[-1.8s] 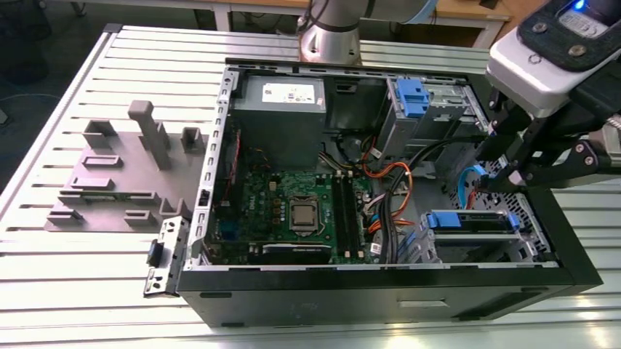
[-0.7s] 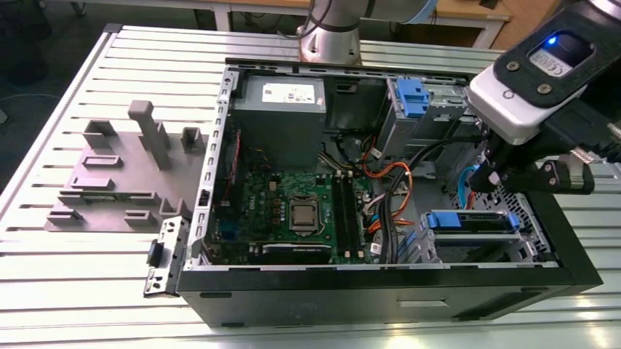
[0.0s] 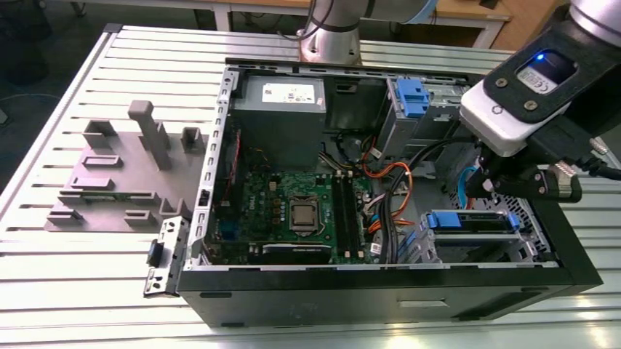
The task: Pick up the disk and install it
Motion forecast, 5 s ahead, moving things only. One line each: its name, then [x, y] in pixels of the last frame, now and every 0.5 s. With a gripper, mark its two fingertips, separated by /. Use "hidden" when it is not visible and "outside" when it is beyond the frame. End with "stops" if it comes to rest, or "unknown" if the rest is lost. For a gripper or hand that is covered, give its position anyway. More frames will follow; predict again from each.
gripper: [477, 193]/[477, 192] [474, 196]/[474, 196] [473, 198]/[473, 197] [473, 198]/[473, 197] [473, 198]/[473, 197] [484, 198]/[484, 197] [499, 198]/[499, 197] [514, 197]/[514, 197] [524, 196]/[524, 196] [522, 193]/[522, 193] [520, 190]/[519, 189]

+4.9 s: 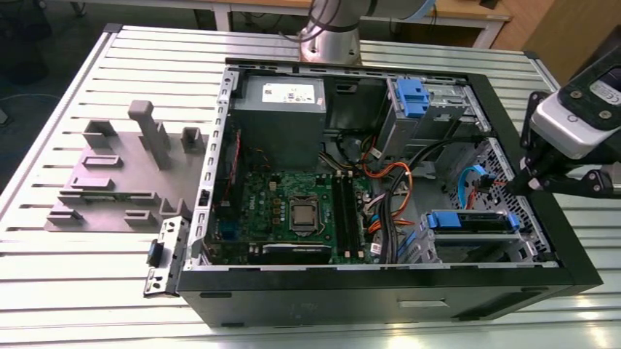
gripper: [520, 191]/[520, 190] [517, 186]/[517, 186] [515, 185]/[515, 185] [515, 185]/[515, 185] [516, 185]/[515, 185] [518, 189]/[515, 184] [517, 192]/[513, 184] [517, 192]/[511, 181] [516, 188]/[511, 177] stops

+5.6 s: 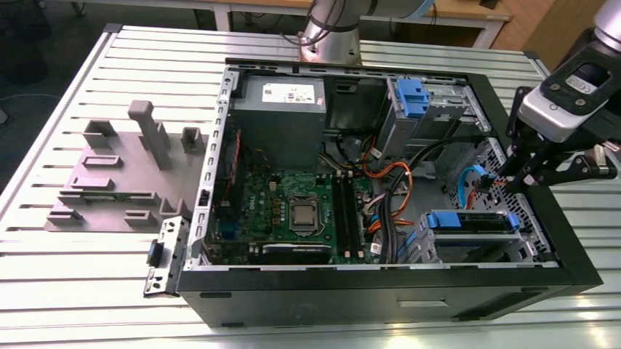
gripper: [517, 189]/[509, 175] [516, 190]/[507, 176] [516, 189]/[507, 175] [515, 189]/[508, 177] [515, 188]/[511, 183] [516, 191]/[513, 186] [511, 192]/[508, 187] stops

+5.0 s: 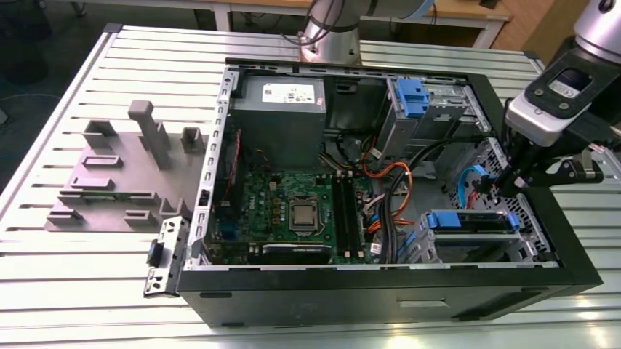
black SATA power connector: [493, 186] [492, 187] [492, 190] [493, 192] [493, 195] [493, 199] stops
gripper: [509, 192]/[506, 187] [507, 194]/[504, 190] [507, 198]/[504, 193] [507, 200]/[504, 195] [505, 202]/[502, 197] [503, 206]/[500, 202] stops

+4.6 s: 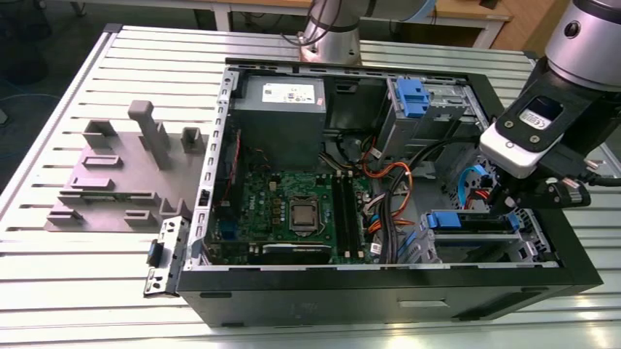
gripper: [502, 210]/[499, 205] [501, 211]/[498, 206] [499, 211]/[496, 206] [496, 212]/[494, 207] [495, 214]/[492, 209] [494, 214]/[491, 208] stops

